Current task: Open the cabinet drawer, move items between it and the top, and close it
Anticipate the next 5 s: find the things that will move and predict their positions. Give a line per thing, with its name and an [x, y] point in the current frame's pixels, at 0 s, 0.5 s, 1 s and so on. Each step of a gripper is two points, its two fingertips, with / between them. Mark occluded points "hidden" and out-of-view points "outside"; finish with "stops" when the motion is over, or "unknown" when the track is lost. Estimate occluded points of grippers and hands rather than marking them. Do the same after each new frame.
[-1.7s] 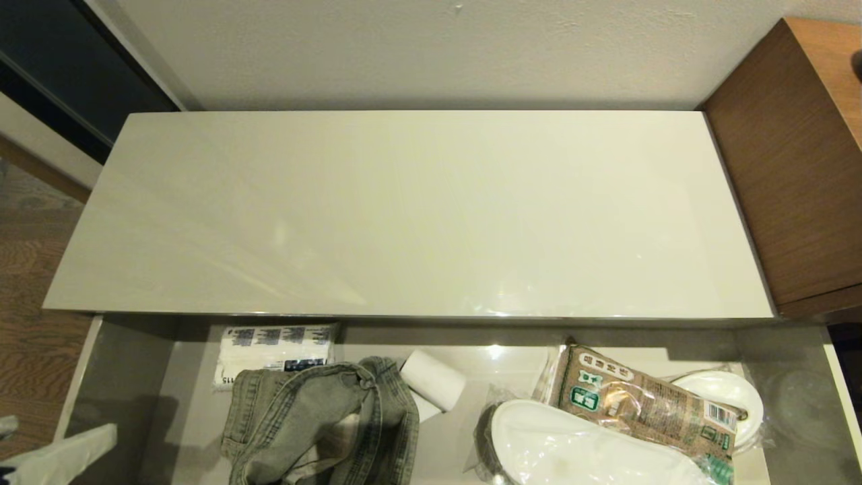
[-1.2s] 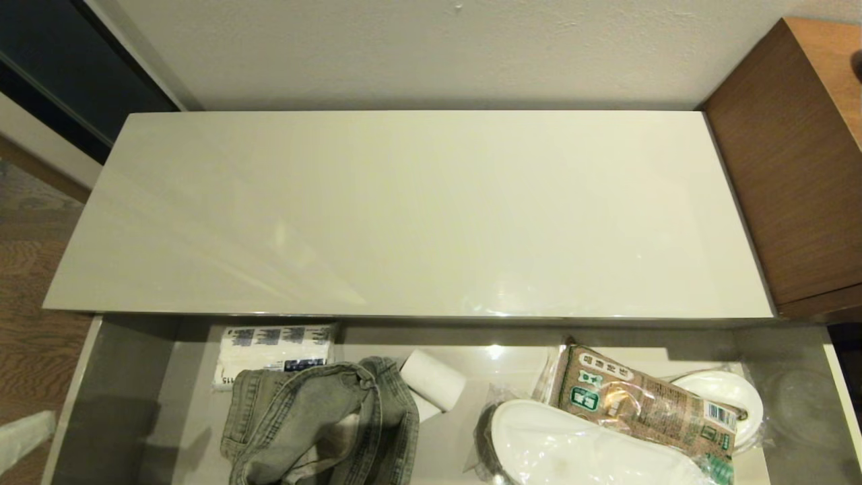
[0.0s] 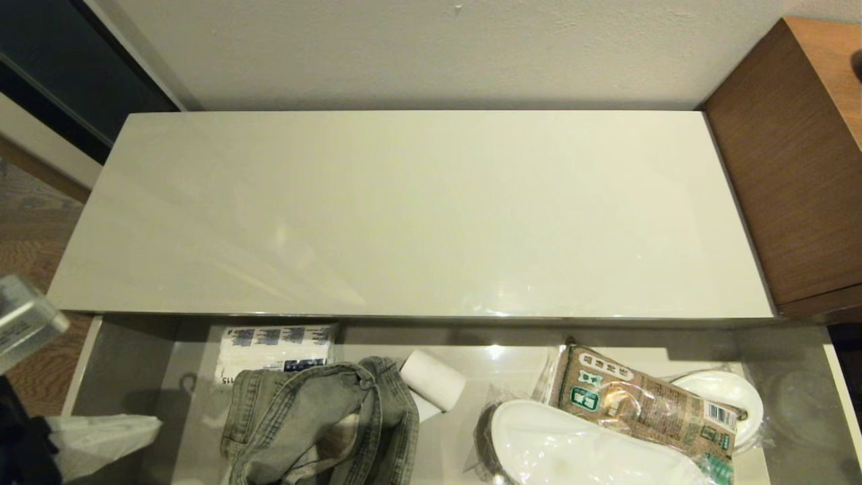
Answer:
left gripper: [160, 424]/[140, 424] [225, 409]/[205, 410] [290, 394]/[269, 395] [331, 374]/[310, 376] [353, 370]/[334, 374] [376, 368]/[357, 372] [385, 372]/[367, 376] [395, 386]/[377, 388] [393, 422]/[375, 422] [350, 483]/[334, 481] [380, 476]/[365, 473]

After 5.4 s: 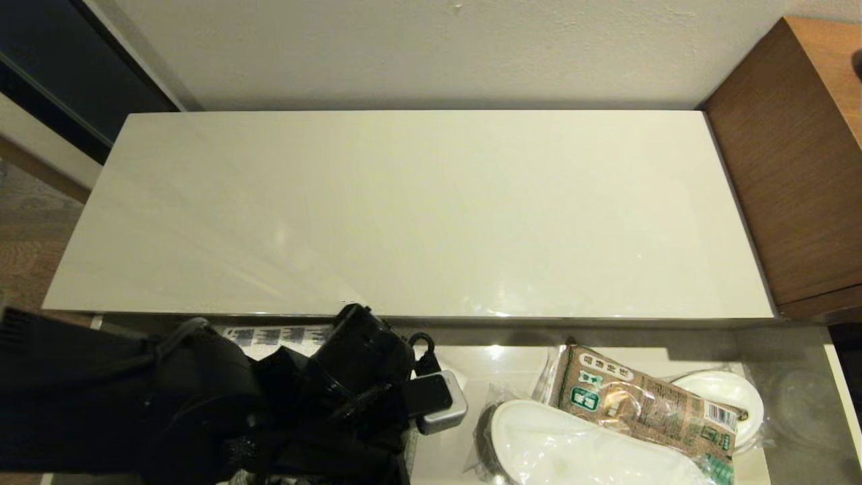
left gripper: [408, 469]/[392, 465] [420, 461]/[404, 456] [420, 454]/[405, 449] [421, 452]/[406, 446] [421, 449]/[407, 444] [423, 445]/[409, 439] [446, 413]/[416, 400] [462, 390]/[416, 368] [466, 384]/[405, 355] [474, 383]/[414, 352] [486, 397]/[428, 363]

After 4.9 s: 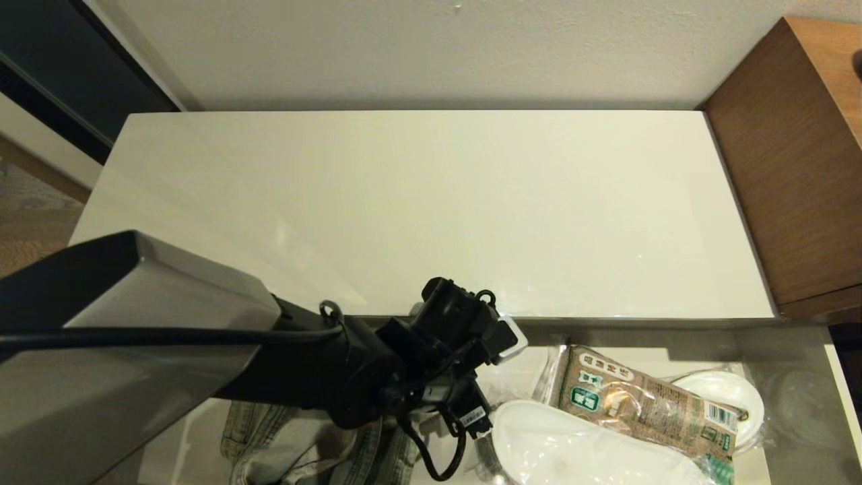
left gripper: [486, 395]/[428, 361] [488, 413]/[431, 378] [498, 446]/[442, 410] [508, 477]/[453, 440] [507, 475]/[453, 438] [499, 450]/[448, 409] [493, 408]/[446, 368] [485, 395]/[437, 360] [470, 396]/[423, 363] [458, 398]/[414, 367] [449, 401]/[410, 373]

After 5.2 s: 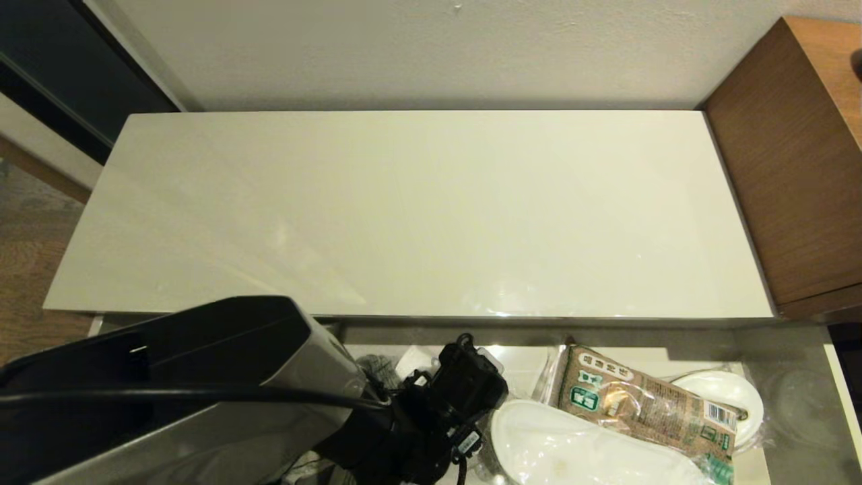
white paper roll: [426, 376] [411, 368] [403, 364] [398, 361] [400, 362] [406, 365] [410, 368] [408, 365] [405, 358] stops
left gripper: [446, 403]/[408, 375] [431, 402]/[401, 365] [423, 401]/[396, 360] [418, 398]/[392, 357] [418, 400]/[390, 360] [422, 403]/[390, 364] [425, 400]/[386, 364] [423, 385]/[377, 355] [418, 377]/[372, 348] [426, 397]/[385, 365] [458, 447]/[422, 408]

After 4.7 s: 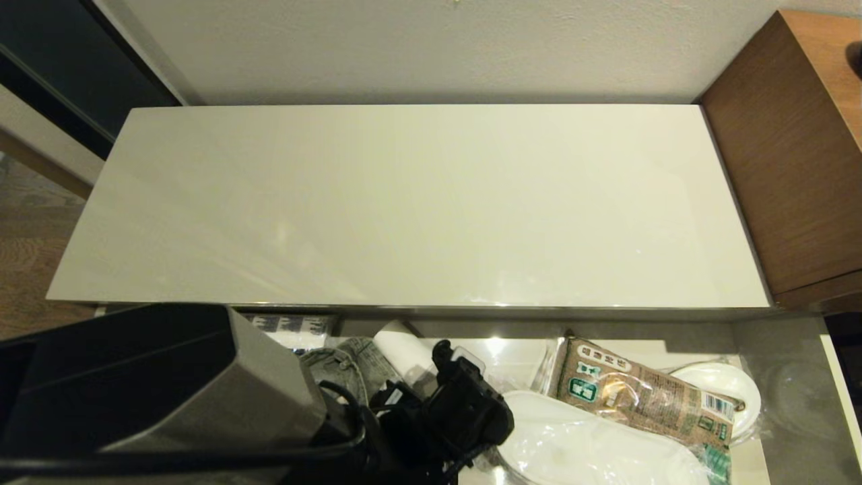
wrapped white slippers: [595, 449] [595, 449] [596, 446] [598, 443] [597, 434] [596, 425] [595, 415] stops
left gripper: [438, 422]/[400, 385] [476, 470]/[440, 428] [489, 463]/[456, 422] [501, 452]/[469, 412] [512, 439]/[480, 398] [523, 426]/[491, 384] [533, 413]/[502, 370] [527, 415]/[497, 374] [531, 430]/[502, 388] [534, 445]/[506, 402] [549, 424]/[515, 378]

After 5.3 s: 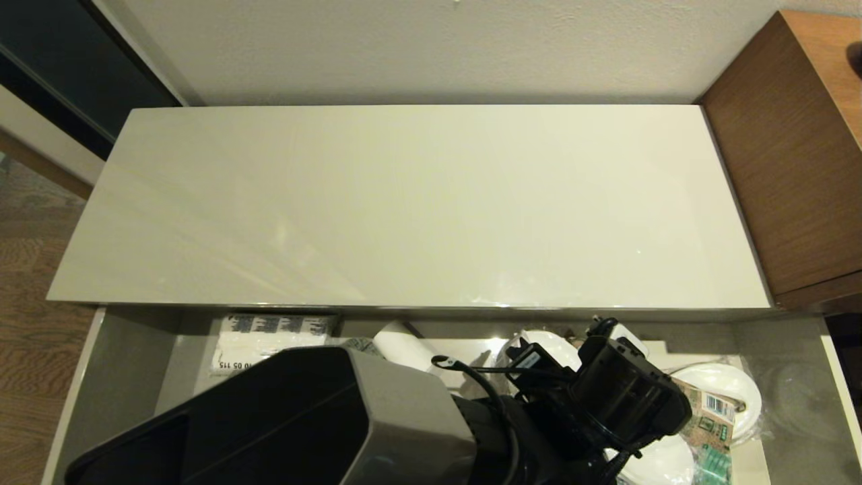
left gripper: [559, 408]/[521, 361] [552, 396]/[515, 339] [535, 398]/[496, 347] [528, 394]/[492, 342] [527, 392]/[500, 337] [538, 404]/[513, 353] [557, 421]/[532, 374] [588, 439]/[566, 392] [605, 463]/[586, 416] [610, 476]/[592, 429] [612, 482]/[594, 437]

